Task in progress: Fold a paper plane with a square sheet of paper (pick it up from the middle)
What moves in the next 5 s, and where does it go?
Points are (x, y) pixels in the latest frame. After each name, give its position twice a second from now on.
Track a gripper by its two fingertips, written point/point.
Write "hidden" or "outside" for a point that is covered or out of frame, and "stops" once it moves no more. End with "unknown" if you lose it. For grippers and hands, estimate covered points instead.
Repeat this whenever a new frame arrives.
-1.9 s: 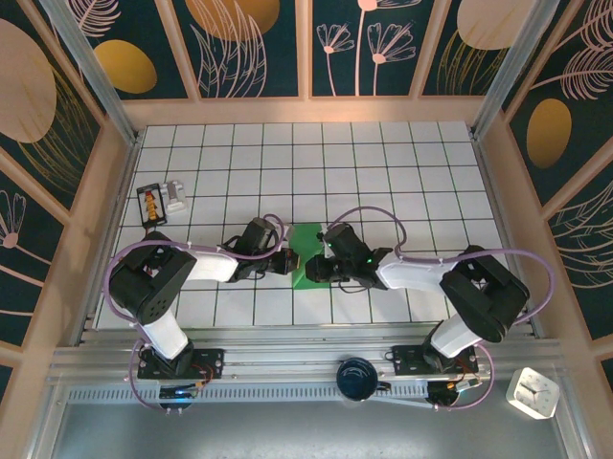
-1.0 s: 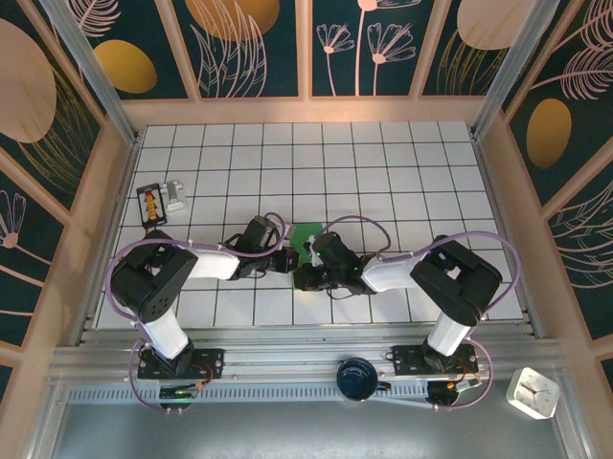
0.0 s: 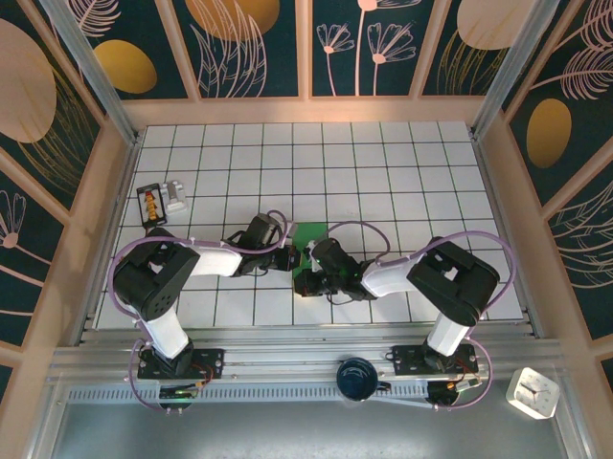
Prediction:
robot's right gripper: (292, 282)/(293, 282) (300, 271)/(300, 271) (298, 268)/(298, 268) (301, 270)/(301, 270) (302, 264)/(302, 264) (298, 273)/(298, 273) (295, 274)/(295, 274) (290, 282)/(290, 282) (306, 262)/(306, 262) (297, 276)/(297, 276) (304, 265)/(304, 265)

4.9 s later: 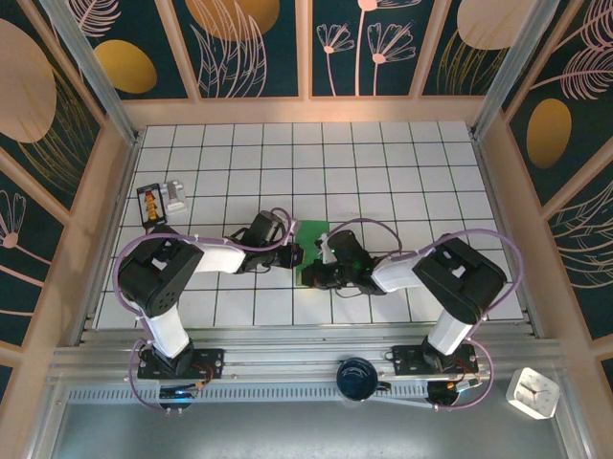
robot's left gripper: (303, 255)/(303, 255) (303, 255)/(303, 255) (303, 255)/(303, 255) (294, 254)/(304, 255) (305, 280)/(306, 280) (306, 279)/(306, 279) (303, 277)/(303, 277) (309, 272)/(309, 272) (308, 271)/(308, 271) (303, 276)/(303, 276) (298, 282)/(298, 282)
robot's right gripper: (299, 274)/(299, 274) (305, 252)/(305, 252) (310, 255)/(310, 255) stops

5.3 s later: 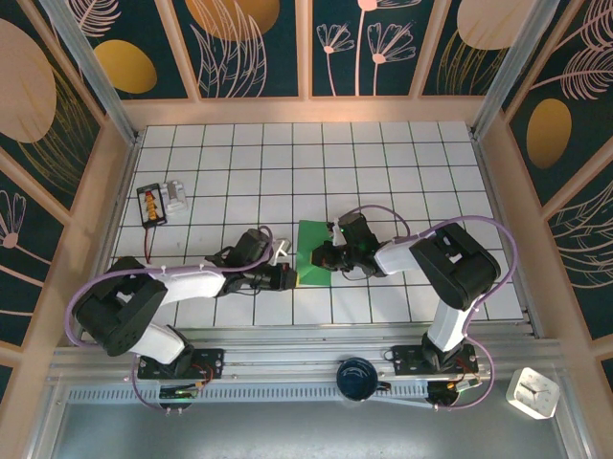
robot's right gripper: (311, 256)/(311, 256) (312, 256)/(312, 256) (311, 256)/(311, 256) (313, 256)/(313, 256) (310, 252)/(312, 252) (305, 264)/(305, 264) (314, 261)/(314, 261) (327, 252)/(327, 252) (344, 239)/(344, 239) (319, 253)/(319, 253) (309, 266)/(309, 266)

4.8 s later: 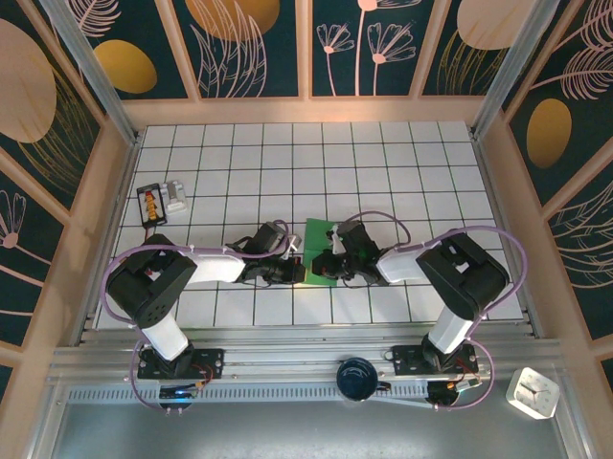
robot's left gripper: (305, 276)/(305, 276) (305, 277)/(305, 277) (306, 275)/(306, 275) (299, 263)/(307, 263) (314, 248)/(314, 248) (310, 248)/(310, 248) (311, 248)/(311, 248) (311, 248)/(311, 248) (310, 247)/(313, 247) (313, 253)/(323, 259) (318, 265)/(330, 277)
robot's right gripper: (310, 265)/(310, 265) (314, 262)/(314, 262) (342, 244)/(342, 244) (327, 253)/(327, 253) (333, 263)/(339, 264) (328, 272)/(336, 275) (321, 266)/(328, 270) (326, 256)/(332, 259) (331, 251)/(331, 251) stops

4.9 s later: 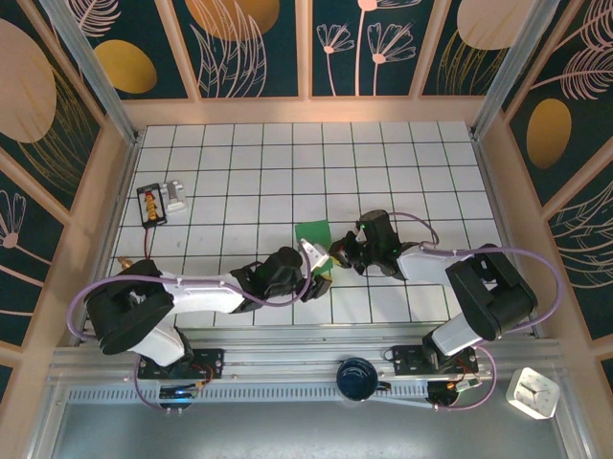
robot's left gripper: (319, 264)/(331, 277) (324, 261)/(330, 267) (327, 261)/(327, 261) (327, 263)/(327, 263) (328, 262)/(328, 262) (328, 263)/(328, 263) (325, 261)/(332, 266) (305, 241)/(314, 244) (323, 247)/(326, 247) (322, 252)/(324, 252) (322, 252)/(324, 252)
robot's right gripper: (327, 249)/(327, 249) (326, 249)/(326, 249) (327, 247)/(327, 247) (326, 245)/(328, 248) (323, 251)/(327, 255) (324, 252)/(326, 254) (326, 253)/(326, 253) (332, 256)/(332, 256) (332, 256)/(334, 257) (333, 263)/(337, 265) (335, 263)/(338, 265)

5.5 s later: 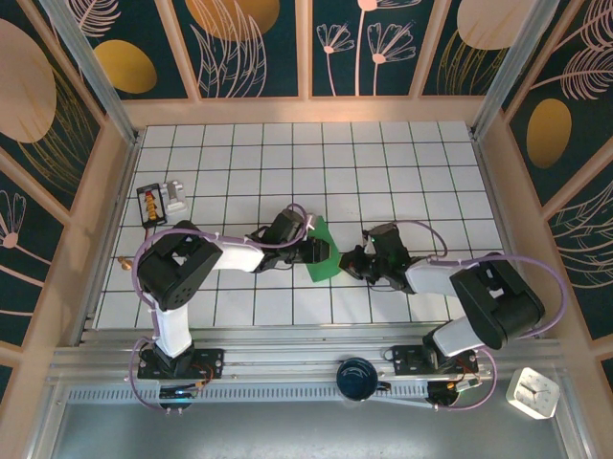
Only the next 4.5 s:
green folded paper: (321, 249) (332, 214) (322, 239) (316, 253) stops
robot's left gripper: (322, 250)/(330, 250) (288, 203)/(300, 200) (272, 213)/(284, 208) (292, 222)/(298, 219) (313, 229)/(318, 226) (312, 234)/(318, 232) stops
robot's right gripper: (339, 259)/(339, 259) (343, 213)/(343, 213) (319, 259)/(319, 259) (310, 271)/(310, 271) (305, 269)/(305, 268) (305, 266)/(308, 265) (308, 263)/(312, 262) (315, 256)/(317, 256) (318, 255)/(320, 255) (319, 251)/(321, 251)

